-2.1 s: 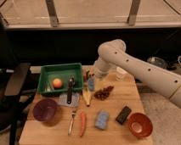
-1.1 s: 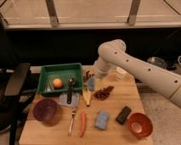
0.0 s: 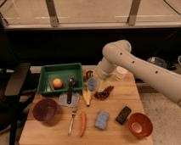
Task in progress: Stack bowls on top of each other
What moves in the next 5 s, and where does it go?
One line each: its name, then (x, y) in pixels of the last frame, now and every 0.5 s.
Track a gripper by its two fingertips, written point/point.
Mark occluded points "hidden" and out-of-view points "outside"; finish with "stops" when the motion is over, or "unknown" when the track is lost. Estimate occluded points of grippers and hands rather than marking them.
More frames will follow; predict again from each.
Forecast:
robot's right gripper: (99, 92)/(93, 76) (116, 100)/(108, 85) (123, 103)/(115, 87) (123, 103)/(115, 87) (123, 103)/(115, 87) (123, 103)/(115, 87) (131, 108)/(123, 92) stops

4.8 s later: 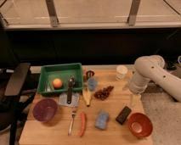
red bowl: (140, 126) (140, 126) (140, 126) (141, 126) (141, 126) (143, 125) (143, 119) (132, 112) (123, 108) (120, 106) (110, 100)
robot's right gripper: (131, 107)/(123, 91) (131, 107)/(123, 91) (135, 113)/(125, 97) (136, 116)/(127, 100) (140, 119)/(130, 103) (139, 118)/(135, 111) (138, 110)/(137, 109) (127, 102)/(126, 101) (114, 99)/(114, 98) (114, 99)/(113, 98) (104, 90)/(103, 89)

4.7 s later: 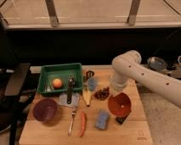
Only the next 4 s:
red bowl: (120, 105) (104, 97) (92, 92) (92, 91) (82, 87) (65, 85) (56, 90) (52, 96) (50, 100)
robot's right gripper: (112, 96)/(111, 95) (97, 88)/(96, 87) (84, 86)/(83, 85) (84, 86)/(83, 85) (73, 82)/(72, 81) (56, 82)/(55, 82) (47, 88)/(45, 87) (43, 95)/(42, 94) (44, 100)/(36, 98)

